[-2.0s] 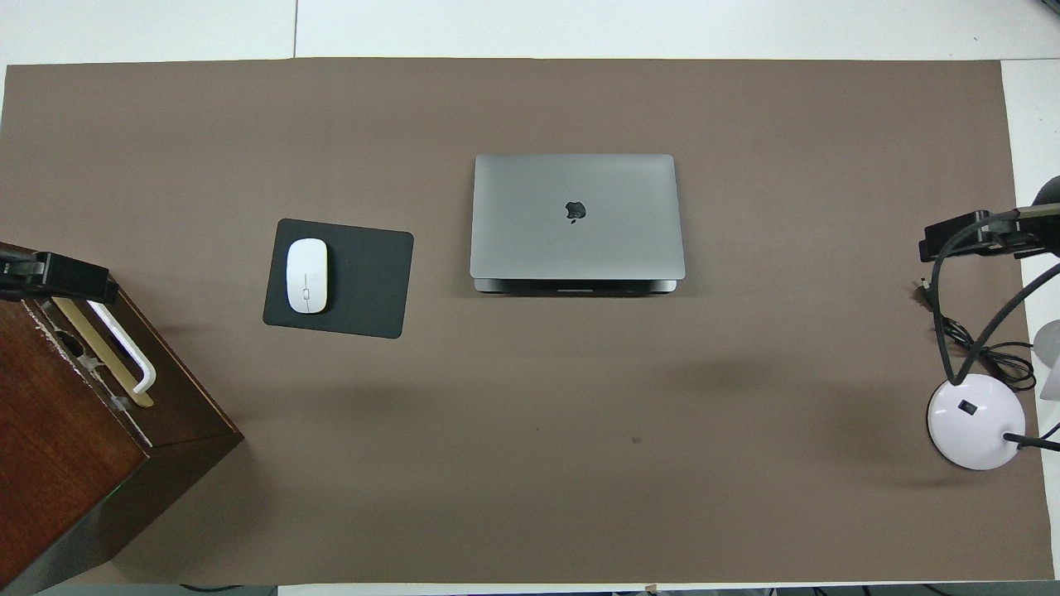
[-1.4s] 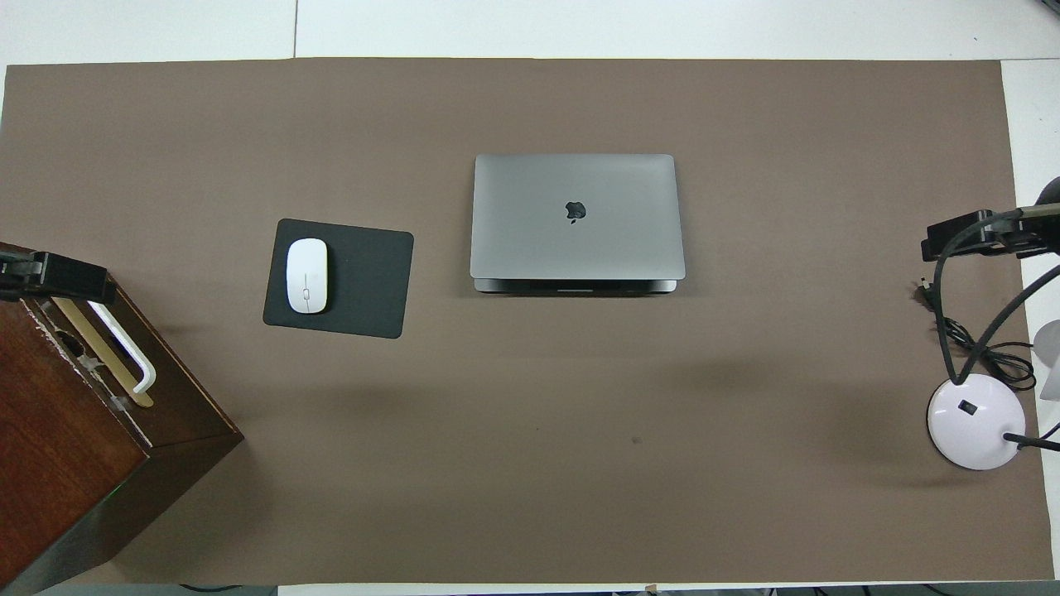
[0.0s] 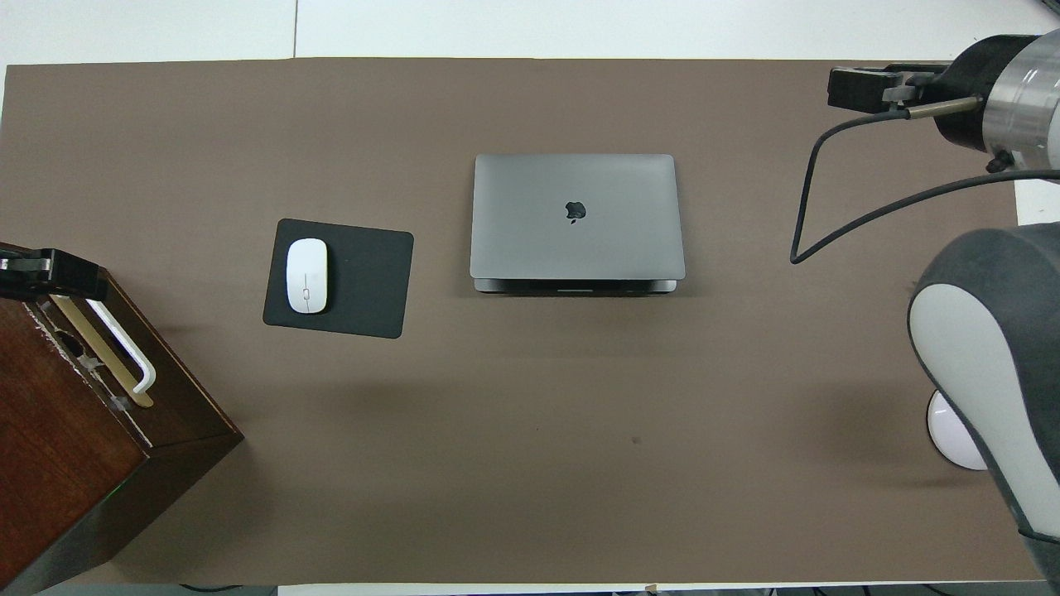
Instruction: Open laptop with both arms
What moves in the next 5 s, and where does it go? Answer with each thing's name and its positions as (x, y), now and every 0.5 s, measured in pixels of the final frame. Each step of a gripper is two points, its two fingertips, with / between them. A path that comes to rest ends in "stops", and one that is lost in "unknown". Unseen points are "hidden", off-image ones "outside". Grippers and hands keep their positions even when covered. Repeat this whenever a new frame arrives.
robot's left gripper: (92, 283)/(41, 285) (63, 245)/(62, 245) (127, 227)/(126, 227) (284, 294)/(284, 294) (370, 311)/(369, 311) (439, 310)/(438, 310) (465, 317)/(465, 317) (475, 304)/(475, 303) (484, 290)/(483, 289) (486, 280)/(485, 280) (487, 277)/(487, 277)
robot's right gripper: (929, 75)/(836, 77) (839, 105)/(764, 83) (691, 171)/(630, 129) (663, 202)/(614, 162) (636, 233)/(592, 197) (622, 240)/(582, 205) (574, 273)/(538, 235) (573, 294)/(541, 254) (579, 316)/(553, 270) (589, 317)/(564, 270) (585, 307)/(564, 262)

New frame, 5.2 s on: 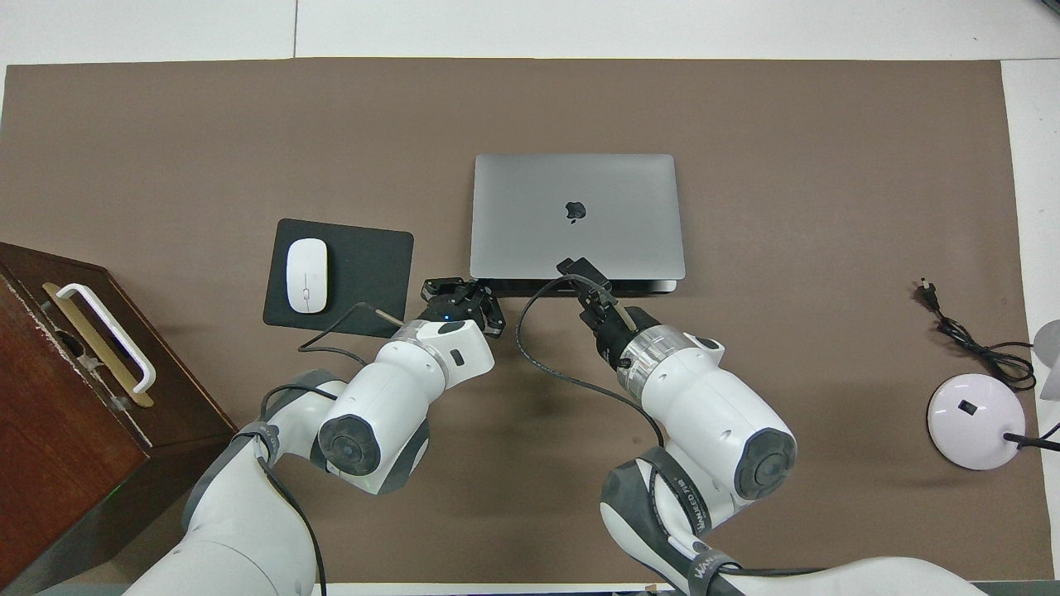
robot's right gripper: (585, 307)/(564, 263) (594, 295)/(574, 251) (593, 280)/(574, 236) (590, 272)/(571, 227) (583, 251)/(564, 203) (574, 219)/(553, 166) (570, 197)/(549, 138) (569, 165)/(550, 100) (570, 126)/(555, 54) (575, 93)/(563, 15) (571, 93)/(560, 15)

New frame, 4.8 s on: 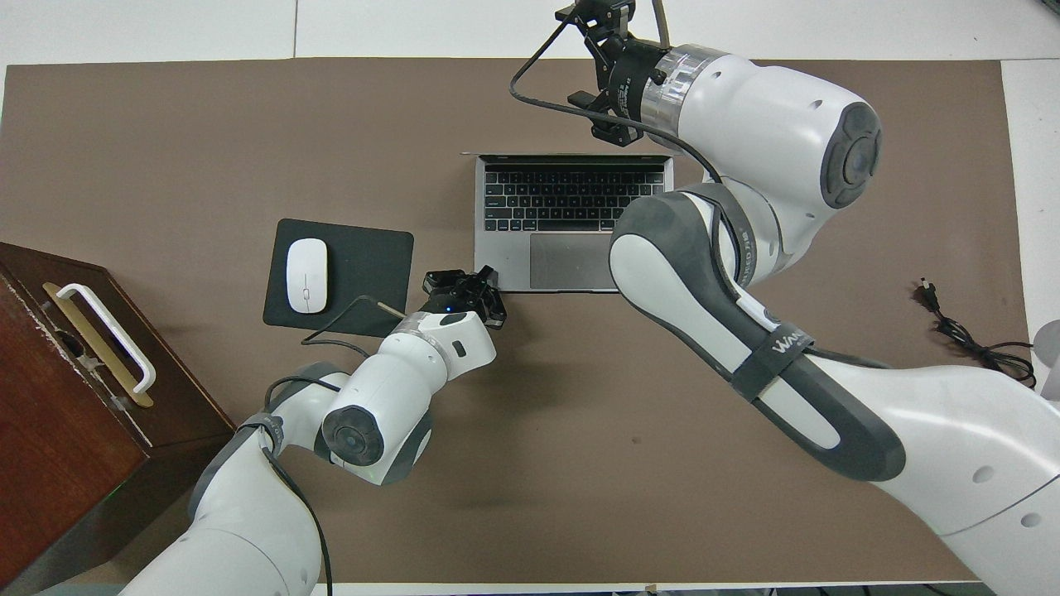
robot's left gripper: (488, 270)/(487, 269) (488, 270)/(487, 269) (488, 270)/(487, 269) (488, 270)/(487, 269) (488, 270)/(487, 269) (484, 268)/(484, 267) (483, 267)/(483, 267) (483, 267)/(482, 266) (478, 264)/(478, 264) (442, 260)/(442, 260) (410, 256)/(409, 256)
robot's right gripper: (573, 92)/(562, 15) (571, 93)/(560, 15) (572, 84)/(562, 4) (577, 72)/outside (591, 70)/outside (625, 81)/(582, 22) (685, 88)/(627, 47) (778, 79)/(702, 58) (947, 92)/(854, 90) (1003, 152)/(912, 146) (1024, 175)/(931, 167)

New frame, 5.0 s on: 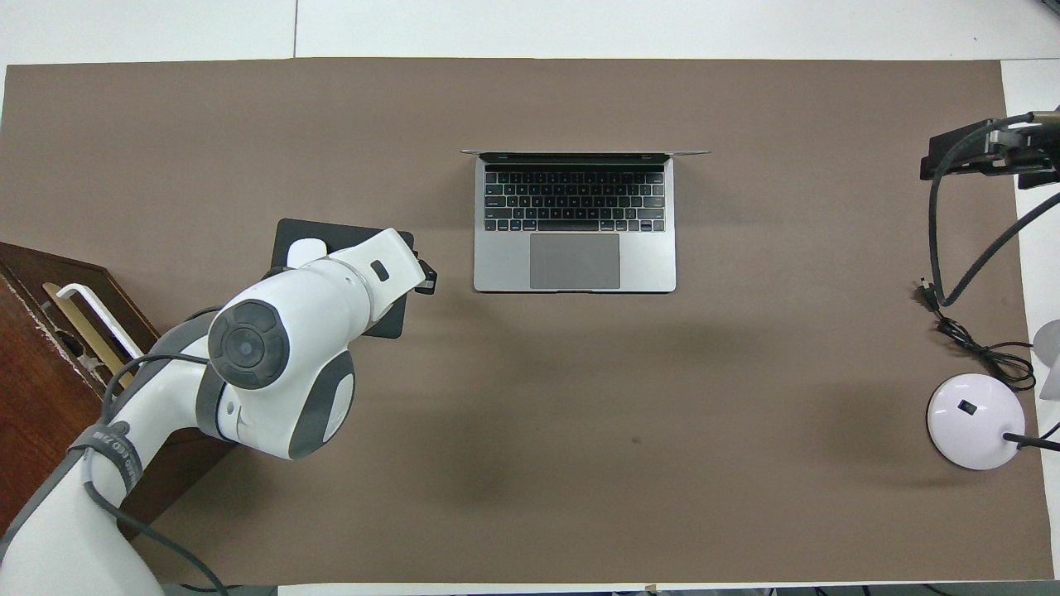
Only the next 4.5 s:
robot's left gripper: (412, 255)/(412, 255) (368, 266)/(367, 266) (277, 289)/(277, 288) (160, 303)/(149, 301) (130, 303)/(51, 294) (102, 300)/(15, 294) (82, 301)/outside (76, 280)/outside (93, 284)/(1, 283) (106, 284)/(14, 282)
robot's right gripper: (1023, 175)/(930, 167) (1053, 185)/(957, 176) outside/(967, 189) outside/(971, 194) outside/(970, 198) (1053, 229)/(961, 219) stops

